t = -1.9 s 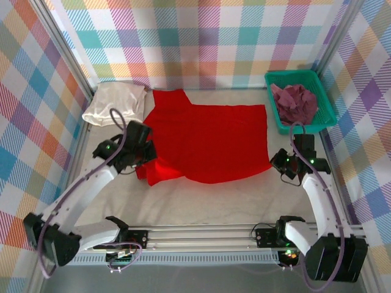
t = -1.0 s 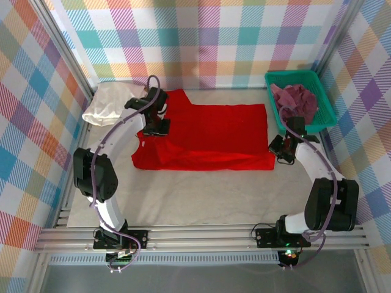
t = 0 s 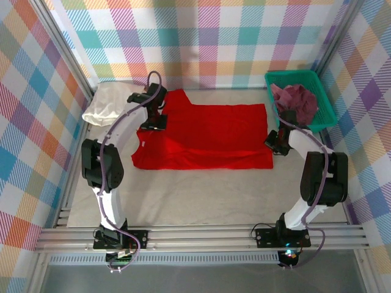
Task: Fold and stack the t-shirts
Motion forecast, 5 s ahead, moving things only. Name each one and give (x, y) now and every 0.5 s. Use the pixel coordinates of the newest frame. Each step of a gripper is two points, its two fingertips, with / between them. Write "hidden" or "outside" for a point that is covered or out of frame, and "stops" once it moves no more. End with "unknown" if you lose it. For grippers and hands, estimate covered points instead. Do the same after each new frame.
robot's left gripper: (156, 128)/(156, 128) (147, 117)/(157, 117) (153, 140)/(160, 139) (157, 142)/(166, 141) (155, 151)/(162, 149) (162, 147)/(162, 147) (168, 128)/(168, 128) (173, 125)/(181, 124) (169, 137)/(177, 135) (166, 136)/(173, 134) (170, 135)/(170, 135)
robot's right gripper: (271, 147)/(271, 147) (270, 133)/(275, 136) (249, 152)/(249, 152) stops

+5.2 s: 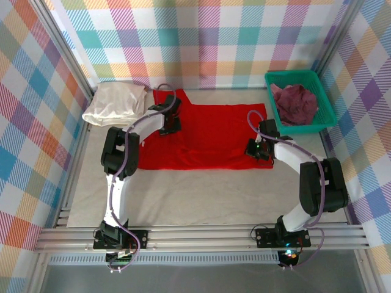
red t-shirt: (200, 135) (200, 135) (200, 135) (200, 135) (201, 139) (202, 148) (202, 149) (203, 156) stops
robot's left gripper: (172, 131)/(172, 131) (183, 121)/(187, 121) (165, 118)/(174, 116) (149, 155)/(150, 155) (146, 166)/(146, 166) (145, 160)/(145, 160) (151, 162)/(151, 162) (153, 177)/(153, 177) (156, 123)/(159, 122) (162, 106)/(168, 103) (162, 113)/(170, 110)
robot's right gripper: (248, 152)/(248, 152) (248, 153)/(248, 153) (253, 148)/(253, 148) (254, 158)/(254, 158) (254, 170)/(254, 170) (252, 167)/(252, 167) (250, 164)/(250, 164) (253, 178)/(253, 178) (250, 142)/(252, 143) (252, 129)/(256, 131) (248, 138)/(252, 140)

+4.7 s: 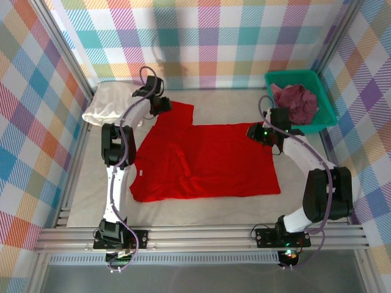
robot's left gripper: (160, 111)/(168, 108) (166, 115)/(169, 113) (165, 113)/(169, 111) (158, 94)/(167, 90) (160, 103)/(168, 99) (167, 100)/(169, 98) (169, 99)/(169, 99) (164, 80)/(168, 78) (160, 96)/(170, 92) (172, 103)/(175, 102) (174, 102)/(174, 102)
robot's right gripper: (249, 133)/(254, 135) (247, 139)/(251, 140) (246, 138)/(250, 140) (246, 136)/(250, 138) (247, 134)/(251, 136) (247, 134)/(252, 136) (246, 132)/(250, 134) (248, 126)/(253, 128) (245, 127)/(250, 129) (244, 124)/(249, 126) (249, 126)/(255, 128)

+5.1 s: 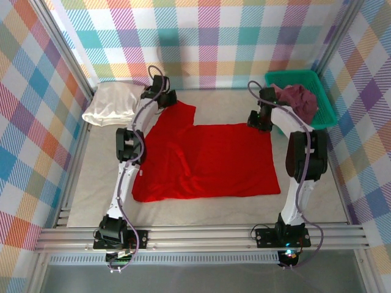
robot's left gripper: (173, 100)/(173, 100) (168, 89)/(168, 89) (166, 103)/(167, 103) (160, 98)/(160, 98) (148, 96)/(148, 96) (142, 95)/(142, 95) (145, 92)/(146, 92) (159, 86)/(159, 86) (159, 98)/(159, 98) (159, 106)/(159, 106) (149, 124)/(149, 124)
robot's right gripper: (251, 125)/(257, 127) (257, 121)/(265, 122) (259, 120)/(268, 122) (255, 120)/(264, 123) (252, 119)/(262, 122) (248, 115)/(257, 118) (249, 117)/(253, 118) (259, 115)/(259, 115) (263, 117)/(263, 117) (264, 116)/(264, 116) (266, 124)/(266, 124)

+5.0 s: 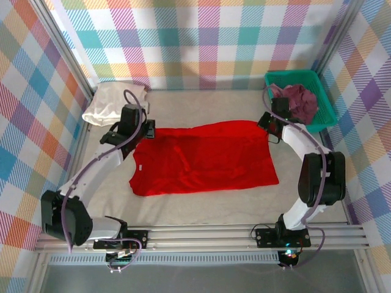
robot's left gripper: (149, 124)/(149, 124) (150, 158)/(150, 158) (147, 170)/(147, 170) (142, 175)/(152, 174) (158, 164)/(168, 164) (156, 166)/(163, 165) (159, 162)/(159, 162) (169, 174)/(169, 174) (175, 168)/(185, 171) (158, 161)/(159, 160) (159, 162)/(159, 162)
robot's right gripper: (266, 124)/(266, 124) (268, 147)/(268, 147) (270, 147)/(270, 147) (270, 147)/(276, 150) (253, 141)/(260, 143) (253, 141)/(260, 144) (253, 141)/(260, 144) (252, 142)/(260, 145) (256, 139)/(265, 142) (251, 140)/(251, 140) (252, 142)/(252, 142)

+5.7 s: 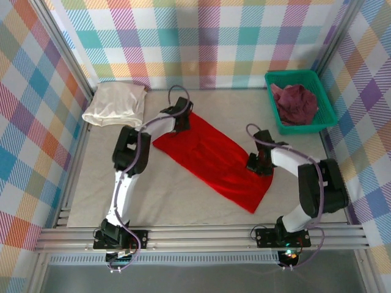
red t-shirt: (215, 158) (211, 161) (208, 163) (206, 164) (214, 158) stops
robot's left gripper: (178, 126)/(178, 126) (193, 108)/(193, 108) (166, 109)/(166, 109) (171, 131)/(172, 131) (196, 109)/(196, 108) (176, 109)/(184, 107) (175, 204)/(184, 204) (180, 211)/(188, 210) (184, 212)/(192, 212) (190, 212)/(190, 212) (188, 211)/(188, 211)
robot's right gripper: (252, 171)/(252, 171) (227, 185)/(227, 185) (212, 139)/(212, 139) (216, 138)/(216, 138) (230, 137)/(230, 137) (228, 126)/(232, 127) (238, 196)/(244, 199) (241, 204)/(248, 208) (242, 202)/(249, 206) (243, 203)/(251, 207) (234, 209)/(242, 212)

